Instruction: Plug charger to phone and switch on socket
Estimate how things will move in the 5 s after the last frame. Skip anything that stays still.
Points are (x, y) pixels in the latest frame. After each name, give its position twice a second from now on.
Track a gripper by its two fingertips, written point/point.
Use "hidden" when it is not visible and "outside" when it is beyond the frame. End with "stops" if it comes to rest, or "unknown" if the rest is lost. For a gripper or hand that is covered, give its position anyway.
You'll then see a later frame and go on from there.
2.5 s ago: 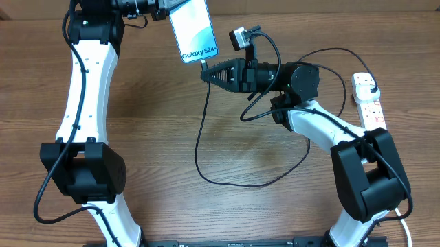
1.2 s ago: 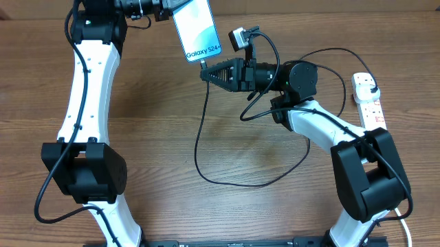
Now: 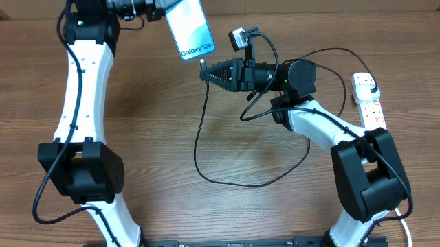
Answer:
Galaxy smartphone: (188, 25) (191, 26) (193, 26) stops

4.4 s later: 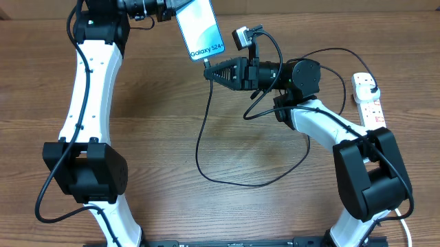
Galaxy smartphone: (199, 25) (196, 26) (195, 26) (194, 27) (194, 27) (196, 28) (182, 28) (182, 46) (210, 78) (225, 101) (220, 103)
black charging cable: (281, 115) (281, 115) (281, 115) (281, 116) (281, 116) (281, 115) (277, 115) (274, 118) (275, 125) (279, 129) (278, 129)
robot's left gripper: outside outside outside outside outside outside outside outside (213, 56)/(214, 56) (231, 85)/(231, 85) (221, 90)/(224, 88)
robot's right gripper: (207, 71)/(207, 71) (207, 71)/(207, 71) (207, 72)/(207, 72) (206, 72)/(206, 72) (206, 70)/(206, 70) (206, 70)/(206, 70) (214, 59)/(208, 67) (237, 87)/(249, 109) (271, 95)/(292, 113) (279, 93)/(304, 110) (279, 95)/(304, 112)

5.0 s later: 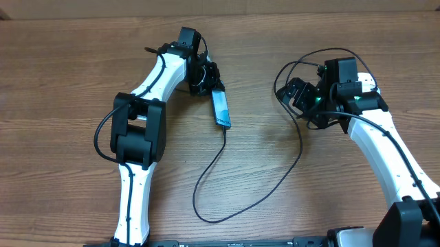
Galaxy smartphone: (220, 103) (224, 104) (229, 105) stops
robot's left gripper: (221, 90)/(224, 88) (217, 91)/(227, 86) (208, 93)/(229, 83) (157, 87)/(189, 79) (136, 72)/(175, 64) stops
robot's right gripper: (279, 95)/(304, 112) (279, 96)/(304, 113) (279, 98)/(304, 115) (282, 99)/(308, 116) (286, 98)/(312, 116) (382, 78)/(405, 105) (388, 84)/(404, 104) (372, 82)/(392, 100) (365, 80)/(386, 95) (359, 86)/(380, 102) (360, 86)/(381, 102)

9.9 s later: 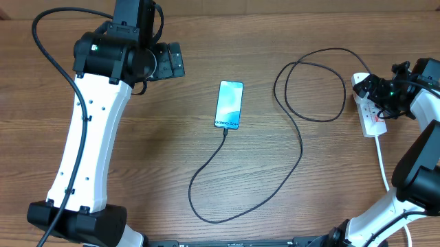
robot's right gripper: (355, 88)/(377, 102) (355, 88)/(377, 102) (355, 88)/(376, 102) (355, 88)/(376, 102) (354, 89)/(375, 103) (353, 90)/(374, 103) (346, 90)/(366, 103) (359, 87)/(379, 101) stops

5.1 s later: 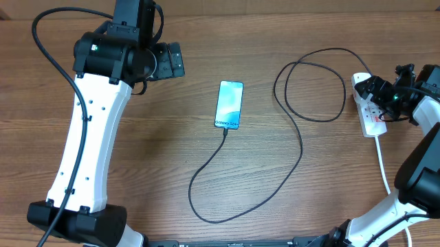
robot's left gripper: (136, 72)/(176, 64) (136, 72)/(176, 64) (136, 72)/(176, 64) (136, 72)/(176, 64) (136, 72)/(176, 64) (136, 72)/(176, 64) (136, 72)/(176, 64) (132, 73)/(171, 66) (124, 87)/(163, 78) (106, 102)/(143, 100) (104, 137)/(137, 130)
robot's right gripper: (356, 87)/(377, 101) (353, 87)/(374, 101) (353, 88)/(373, 101) (371, 86)/(397, 104) (400, 89)/(436, 112) (397, 91)/(431, 114) (388, 88)/(417, 112) (375, 93)/(401, 116) (370, 96)/(395, 120) stops

